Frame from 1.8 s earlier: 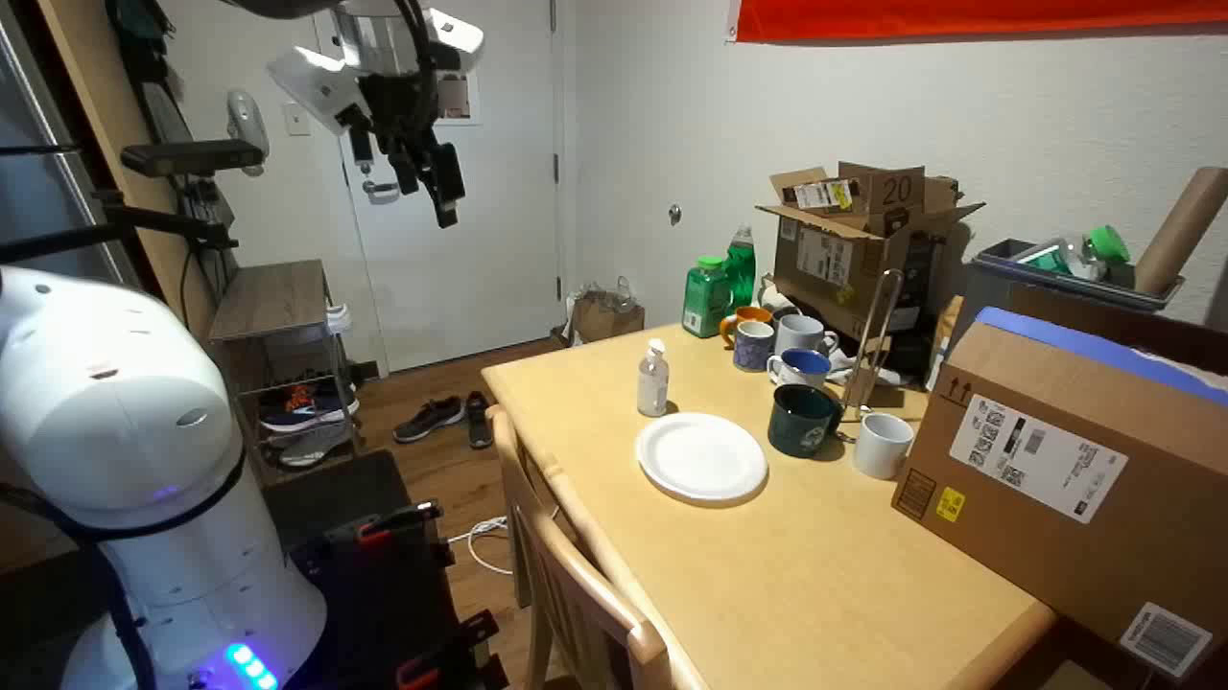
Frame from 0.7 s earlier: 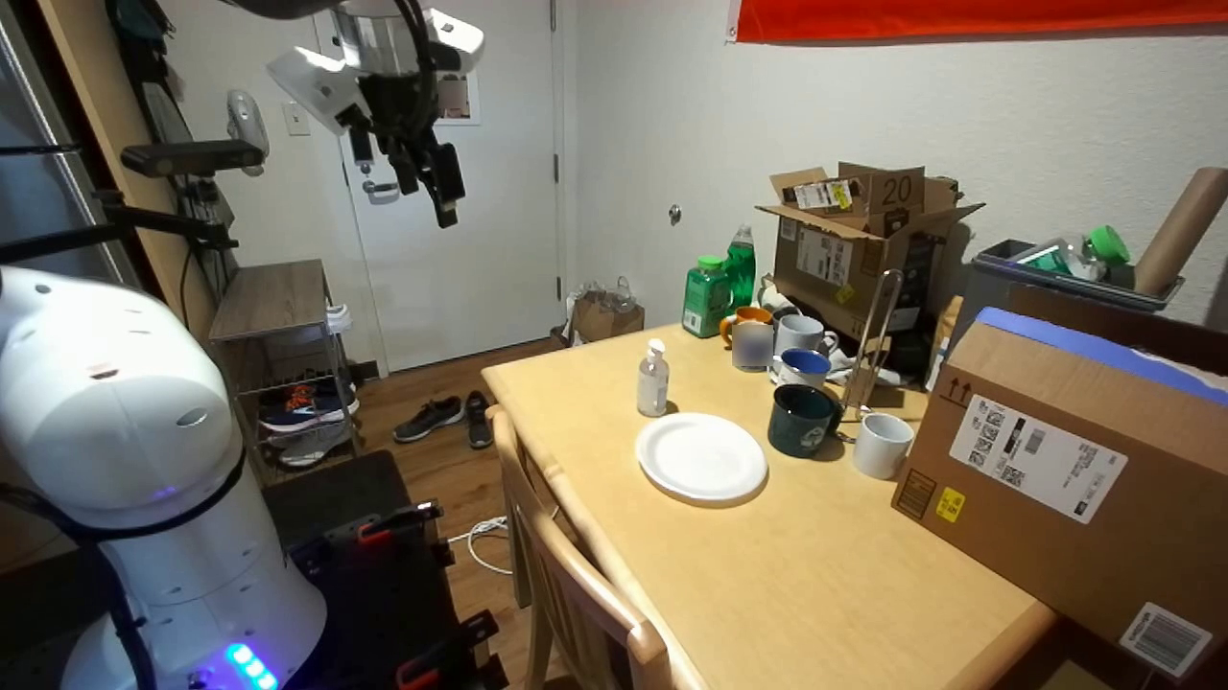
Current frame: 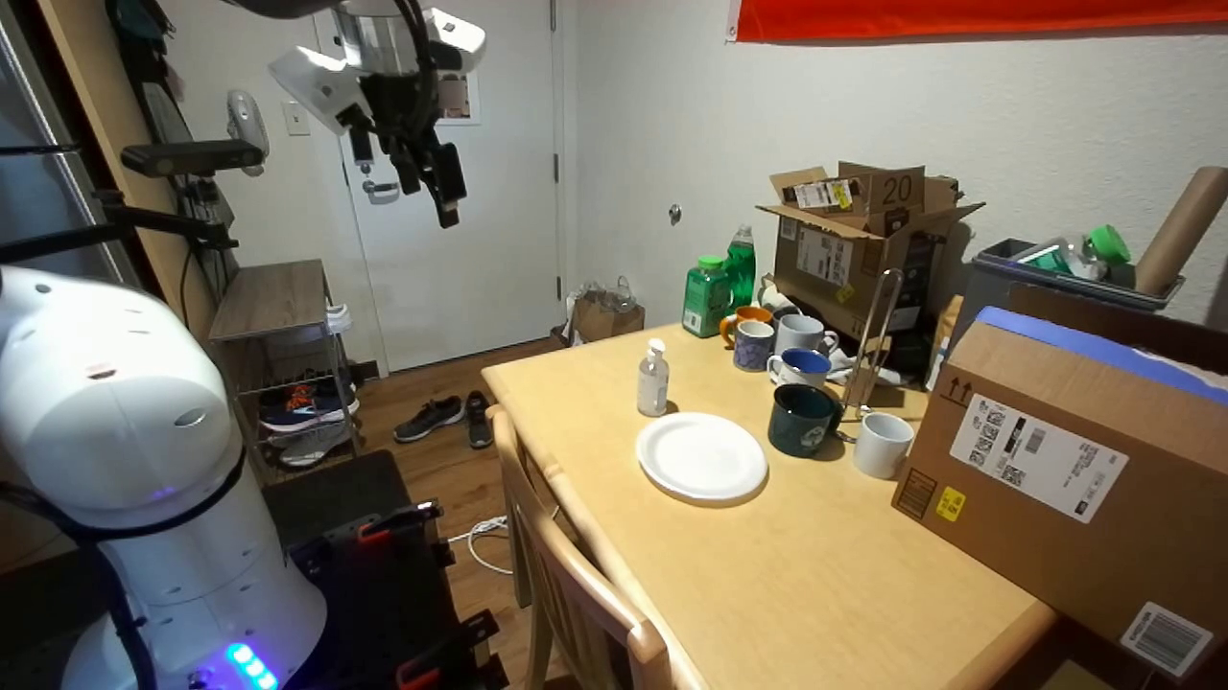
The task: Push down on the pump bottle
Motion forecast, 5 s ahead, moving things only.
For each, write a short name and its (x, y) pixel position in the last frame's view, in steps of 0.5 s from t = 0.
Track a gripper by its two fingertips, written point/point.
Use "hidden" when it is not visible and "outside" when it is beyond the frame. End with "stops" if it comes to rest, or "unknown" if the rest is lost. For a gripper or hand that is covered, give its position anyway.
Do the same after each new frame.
gripper: (452, 223)/(415, 193) (464, 215)/(428, 185) (482, 172)/(444, 144) (495, 140)/(455, 113) (527, 133)/(487, 108) (550, 132)/(511, 107) (566, 135)/(528, 111) (572, 135)/(551, 122) (606, 152)/(606, 152) (622, 161)/(621, 161) (625, 176)/(625, 176)

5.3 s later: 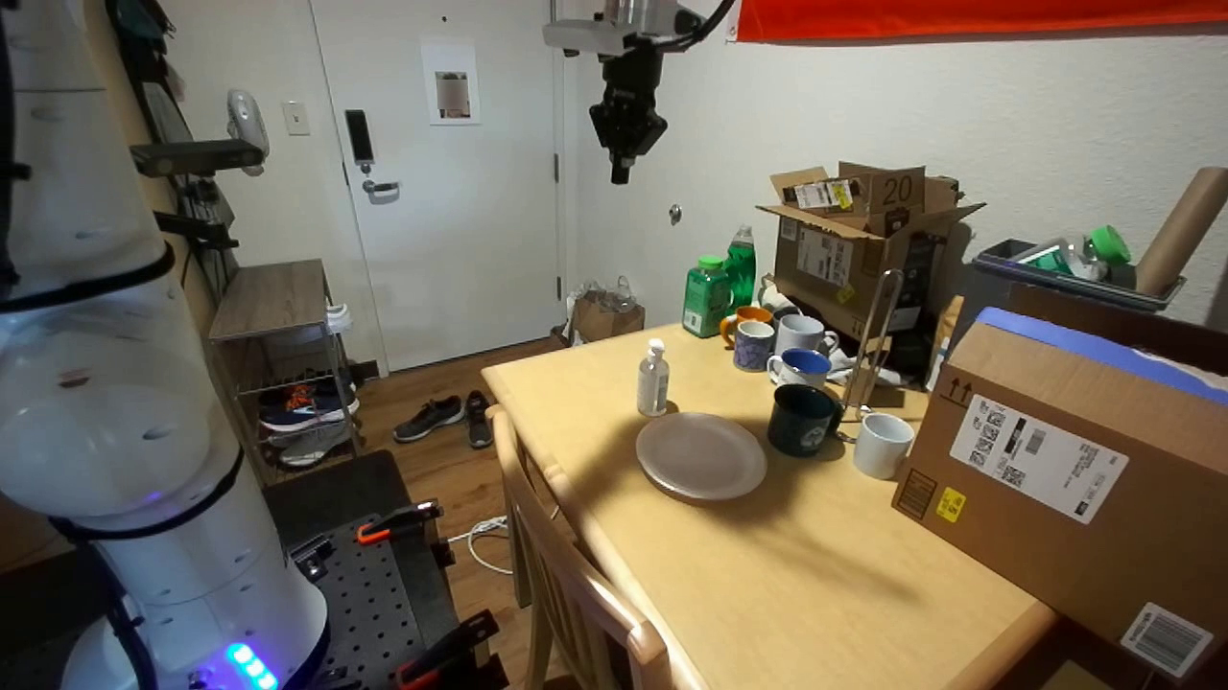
gripper: (621, 183)/(620, 183) (608, 193)/(608, 193) (604, 211)/(604, 211) (603, 222)/(603, 222) (601, 224)/(601, 224) (601, 225)/(601, 224) (617, 241)/(617, 241) (637, 266)/(637, 266) (660, 281)/(659, 281) (657, 298)/(657, 297) (653, 306)/(652, 306)

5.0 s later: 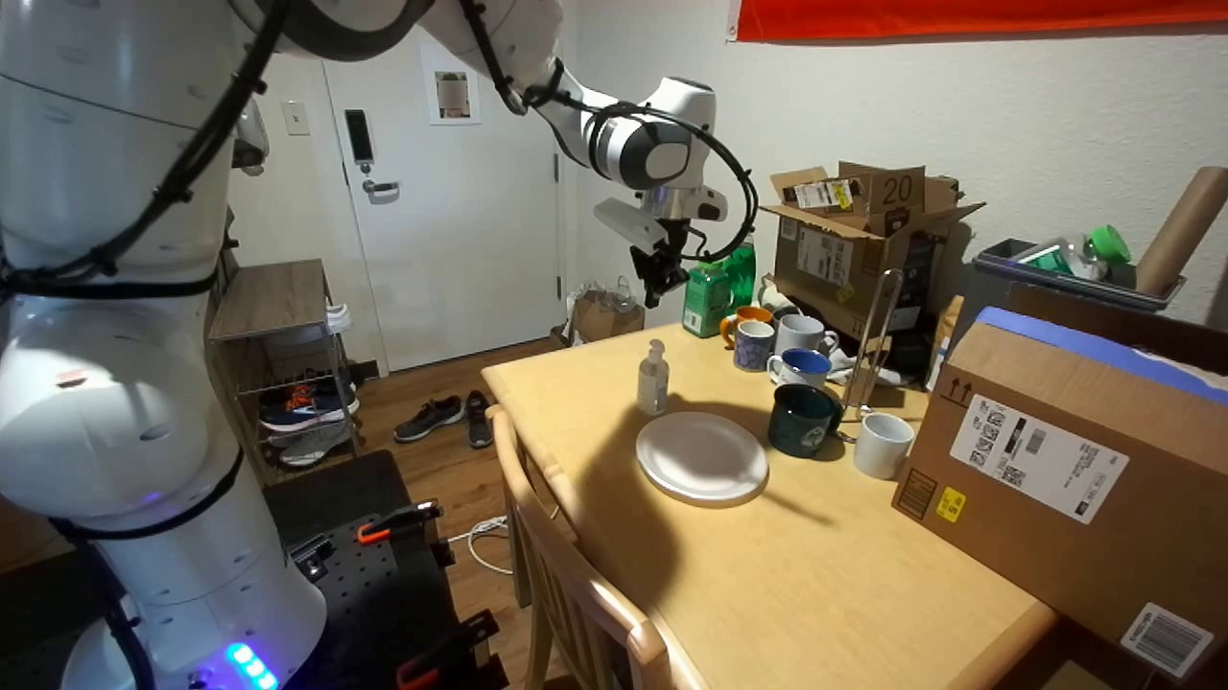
gripper: (653, 306)/(652, 306) (647, 318)/(647, 318) (642, 334)/(642, 334) (639, 343)/(639, 343) (644, 336)/(644, 335) (647, 325)/(647, 325) (647, 329)/(647, 328) (651, 327)/(651, 327) (653, 333)/(653, 333) stops

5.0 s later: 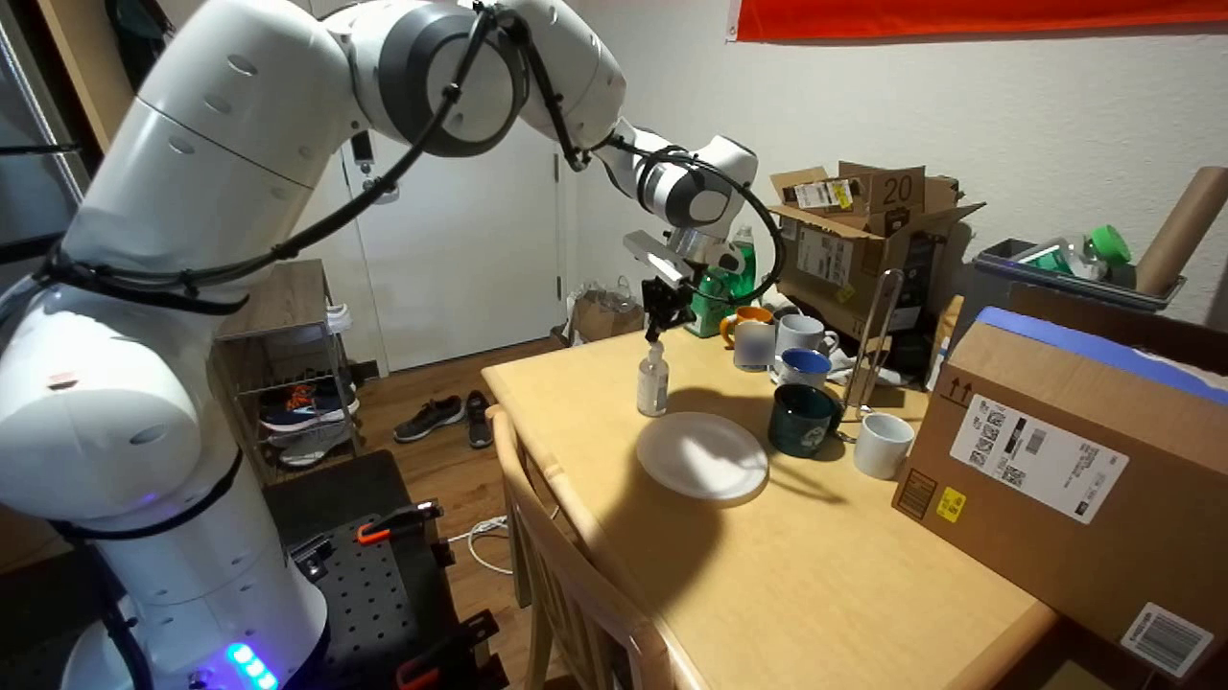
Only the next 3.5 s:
gripper: (652, 341)/(651, 340) (651, 342)/(651, 342) (648, 345)/(648, 345) (647, 339)/(647, 339) (646, 288)/(645, 288) (636, 256)/(636, 256) stops

